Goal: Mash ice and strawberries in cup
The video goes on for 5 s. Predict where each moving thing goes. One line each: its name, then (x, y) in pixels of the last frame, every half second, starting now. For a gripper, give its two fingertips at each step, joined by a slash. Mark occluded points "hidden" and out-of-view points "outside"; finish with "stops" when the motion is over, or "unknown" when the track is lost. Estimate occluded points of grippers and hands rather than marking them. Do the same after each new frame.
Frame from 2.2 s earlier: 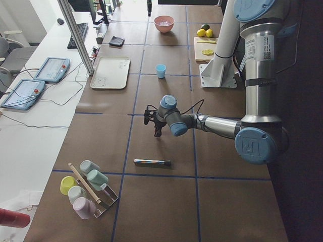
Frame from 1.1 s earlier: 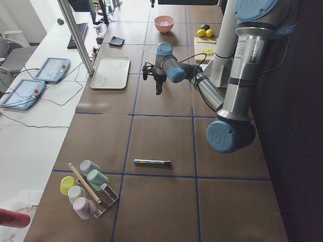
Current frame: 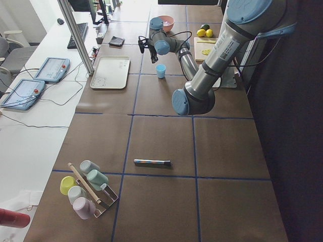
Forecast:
robot's left gripper: (153, 63)/(152, 60) (158, 66)/(157, 62) (160, 67)/(159, 63) (160, 67)/(159, 63) (160, 69)/(158, 59) (158, 68)/(156, 59) (152, 72)/(150, 62) (147, 85)/(148, 74) (148, 108)/(150, 97) (150, 135)/(153, 122) (147, 155)/(150, 142)

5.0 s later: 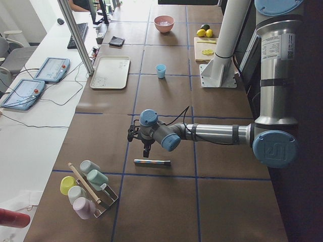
steel muddler with black tip: (152, 162) (152, 162) (152, 162) (152, 162) (152, 162) (150, 157) (147, 153) (142, 133) (136, 103) (135, 79) (143, 64)
robot's left gripper: (147, 155)/(150, 142) (144, 162)/(147, 148) (143, 167)/(145, 153) (143, 168)/(146, 154) (143, 168)/(146, 155) (144, 166)/(145, 158) (141, 160)/(142, 156) (132, 134)/(133, 130) (121, 96)/(123, 92) (126, 73)/(129, 70) (136, 58)/(139, 55)

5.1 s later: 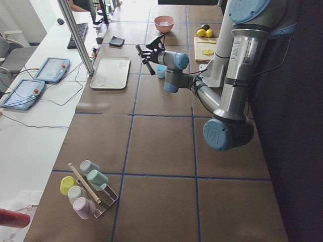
steel muddler with black tip: (145, 59) (152, 57) (158, 55) (161, 53) (161, 52) (160, 52) (158, 53) (157, 55) (158, 57) stops
robot's left gripper: (138, 55)/(141, 52) (146, 49)/(149, 47) (154, 50)/(157, 47) (158, 48)/(160, 46) (157, 47)/(160, 44) (154, 46)/(157, 44) (153, 49)/(155, 47) (153, 50)/(155, 48) (153, 52)/(156, 50) (155, 54)/(157, 52) (155, 54)/(158, 52)

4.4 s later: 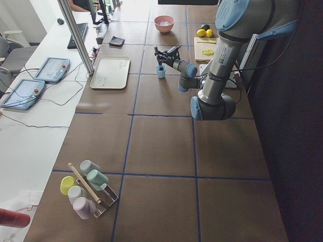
steel muddler with black tip: (158, 58) (158, 58) (156, 53) (149, 55) (139, 69) (129, 82) (133, 105) (139, 128) (147, 147) (151, 152) (154, 156)
robot's left gripper: (155, 54)/(157, 52) (155, 54)/(158, 52) (152, 48)/(155, 46) (147, 40)/(150, 38) (134, 57)/(137, 54) (126, 84)/(128, 80) (131, 109)/(130, 105) (135, 131)/(135, 126) (141, 149)/(142, 145) (147, 157)/(147, 152) (149, 161)/(150, 156)

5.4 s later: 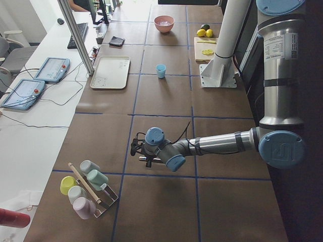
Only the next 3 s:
robot's left gripper: (149, 162)/(150, 158) (148, 166)/(150, 153) (148, 168)/(151, 153) (144, 175)/(149, 158) (145, 179)/(150, 160) stops

